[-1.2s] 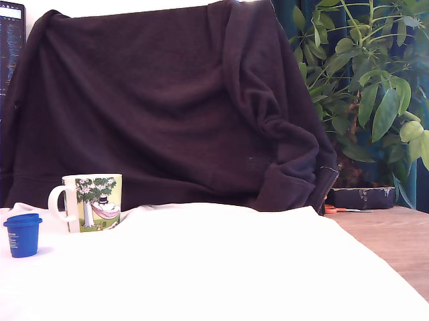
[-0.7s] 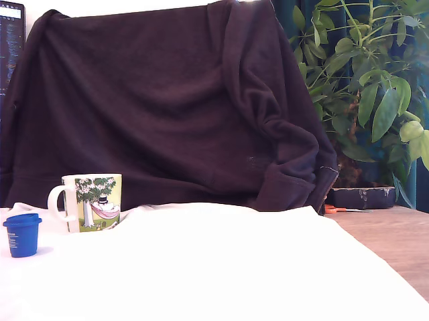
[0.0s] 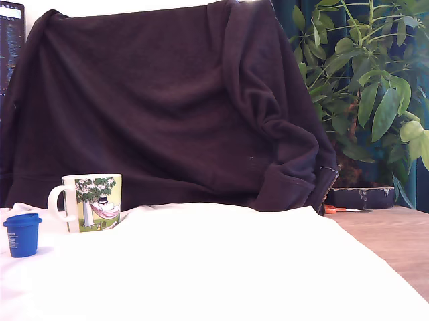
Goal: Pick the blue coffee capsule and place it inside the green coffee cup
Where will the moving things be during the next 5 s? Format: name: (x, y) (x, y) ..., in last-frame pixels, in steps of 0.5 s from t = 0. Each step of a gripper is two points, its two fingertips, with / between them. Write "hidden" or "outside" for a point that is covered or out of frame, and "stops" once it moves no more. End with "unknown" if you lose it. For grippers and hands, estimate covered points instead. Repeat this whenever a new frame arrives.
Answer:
blue coffee capsule: (23, 235) (23, 235) (23, 235) (23, 235) (23, 235) (46, 201) (100, 148) (111, 146) (103, 159) (94, 157) hidden
gripper: outside outside/(28, 172) (1, 214)/(44, 210) (26, 233)/(66, 228) (40, 247)/(60, 243) (73, 210)/(84, 206) (121, 150)/(131, 146) (123, 159)/(133, 158) (115, 175)/(126, 174) (102, 169)/(113, 168) (92, 174)/(117, 172)

